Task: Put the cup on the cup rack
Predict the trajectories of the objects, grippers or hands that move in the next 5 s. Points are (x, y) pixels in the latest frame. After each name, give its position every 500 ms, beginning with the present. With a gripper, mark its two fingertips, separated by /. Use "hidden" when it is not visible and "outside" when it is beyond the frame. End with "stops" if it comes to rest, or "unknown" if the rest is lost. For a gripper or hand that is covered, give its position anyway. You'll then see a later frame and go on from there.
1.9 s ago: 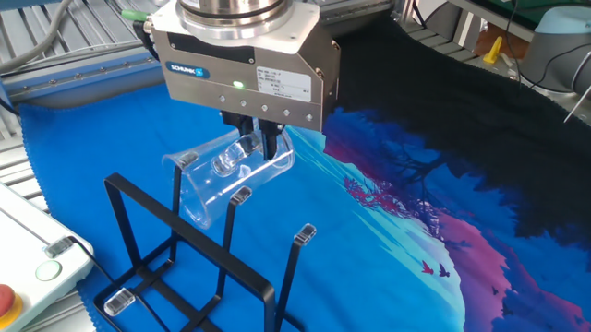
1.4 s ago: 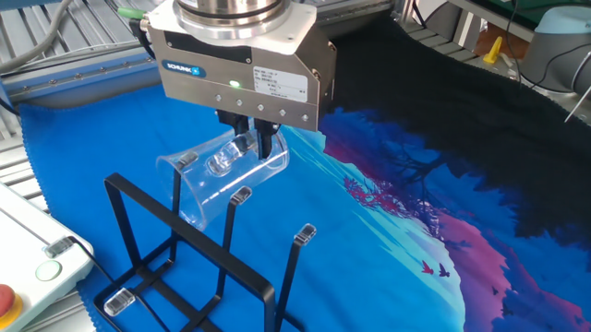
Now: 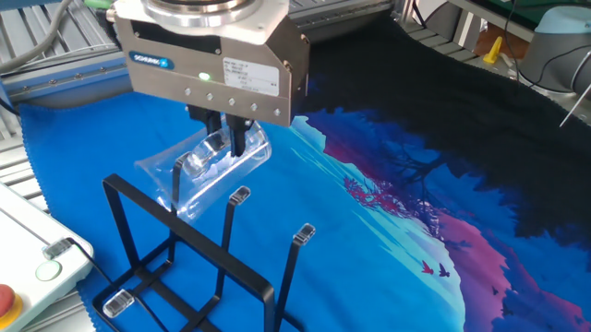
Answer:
clear glass cup: (203, 171) (187, 181) (173, 192) (173, 192) (168, 193) (163, 193) (162, 192) (152, 192) (126, 193) (107, 202) (95, 208)
black metal cup rack: (187, 266) (174, 270) (162, 275) (160, 275) (154, 276) (149, 277) (147, 277) (144, 277) (135, 278) stops
robot gripper: (218, 148)/(237, 155) (200, 164)/(221, 172) (189, 171)/(211, 179) (188, 172)/(208, 181) (182, 172)/(201, 182) (176, 173)/(195, 183) (176, 169)/(195, 179) (164, 167)/(184, 177) (132, 171)/(154, 180) (107, 186)/(130, 193) (100, 205)/(125, 211)

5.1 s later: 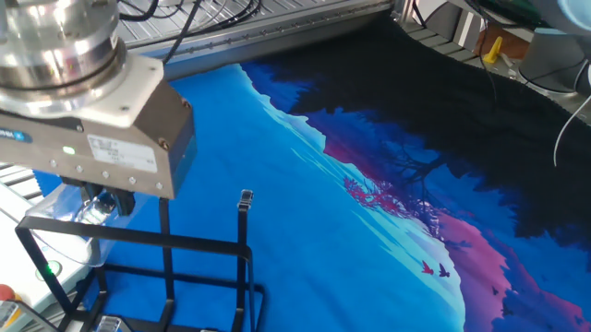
robot gripper: (100, 208)/(125, 215) (103, 218)/(128, 224) (106, 227)/(131, 233) (107, 228)/(133, 233) (108, 231)/(135, 236) (113, 243)/(147, 247) (106, 245)/(164, 249) (104, 247)/(171, 251) (102, 249)/(177, 252) (101, 251)/(183, 253) (99, 253)/(189, 254)

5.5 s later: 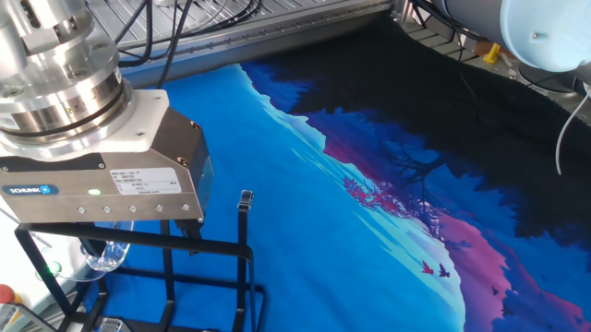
robot gripper: (98, 255)/(195, 255) (101, 255)/(190, 255) (109, 198)/(189, 203) (119, 106)/(223, 122) (133, 86)/(234, 107) (148, 76)/(240, 102) (179, 84)/(241, 116) (197, 92)/(236, 122) (189, 114)/(210, 135) (208, 144)/(216, 154) (219, 151)/(224, 158)

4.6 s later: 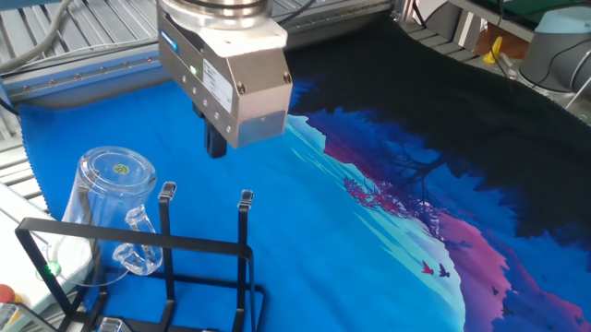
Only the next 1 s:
robot gripper: (211, 150)/(217, 158) (222, 151)/(227, 158) (236, 152)/(239, 159)

